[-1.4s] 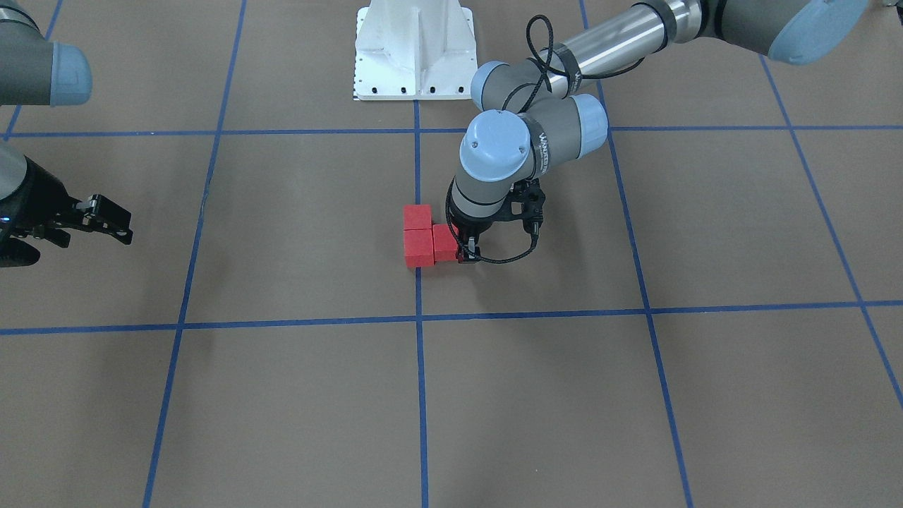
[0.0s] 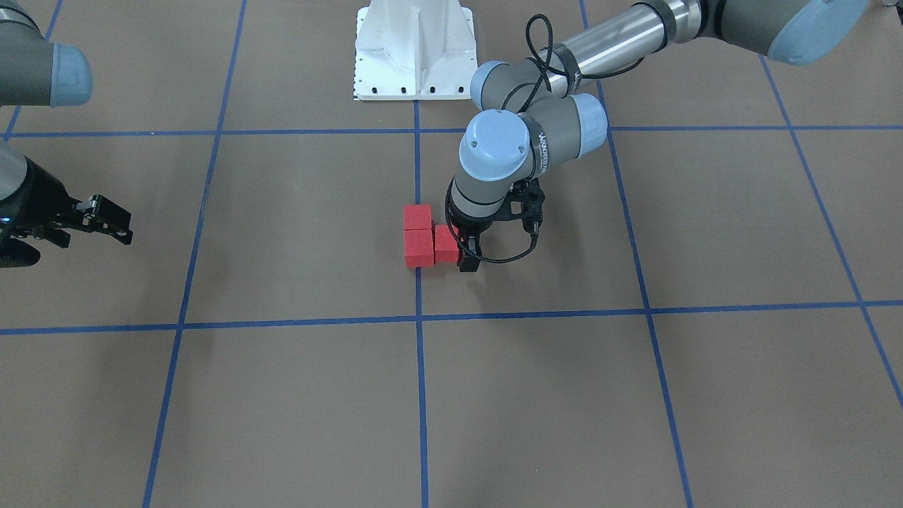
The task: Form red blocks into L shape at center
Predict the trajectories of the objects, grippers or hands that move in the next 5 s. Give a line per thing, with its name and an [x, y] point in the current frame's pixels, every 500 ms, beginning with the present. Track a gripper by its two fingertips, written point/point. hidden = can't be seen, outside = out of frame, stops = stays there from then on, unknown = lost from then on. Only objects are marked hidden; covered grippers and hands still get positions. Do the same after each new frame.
robot's left gripper: [460, 219]/[461, 264] [465, 216]/[467, 261] [469, 211]/[471, 256] [470, 206]/[471, 250] [468, 202]/[468, 246] [465, 198]/[465, 241] [470, 194]/[470, 237] [504, 178]/[501, 220] [571, 148]/[554, 184] [666, 155]/[638, 183] [785, 176]/[747, 193]
robot's right gripper: [129, 240]/[71, 243] [129, 240]/[71, 243] [130, 238]/[72, 242] [129, 239]/[71, 242] [129, 240]/[71, 243] [129, 240]/[72, 243] [130, 240]/[72, 243] [130, 239]/[72, 243] [126, 239]/[68, 242] [76, 243]/[15, 245] outside

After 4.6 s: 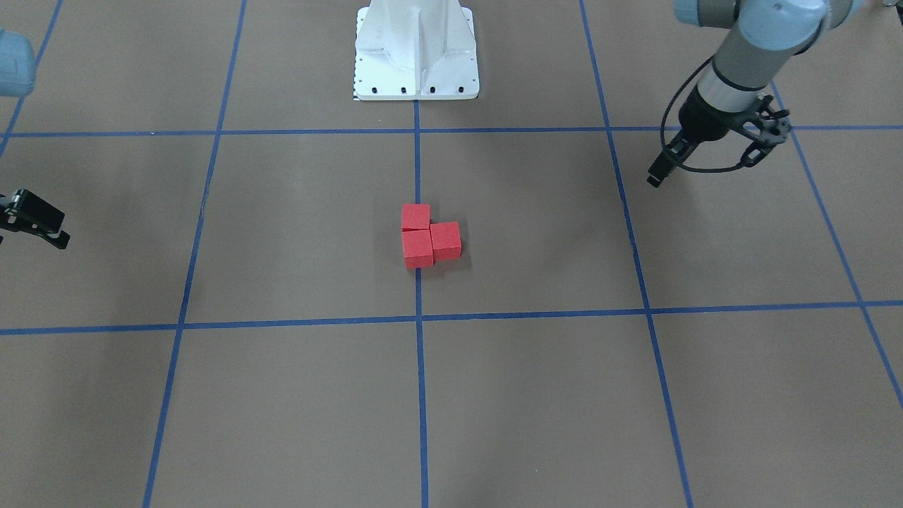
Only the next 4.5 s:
robot's left gripper: [679, 157]/[650, 184] [798, 179]/[759, 195] [875, 194]/[827, 199] outside/[856, 193] outside/[893, 191] outside outside outside outside outside
robot's right gripper: [67, 243]/[6, 245] outside outside outside outside outside outside outside outside outside

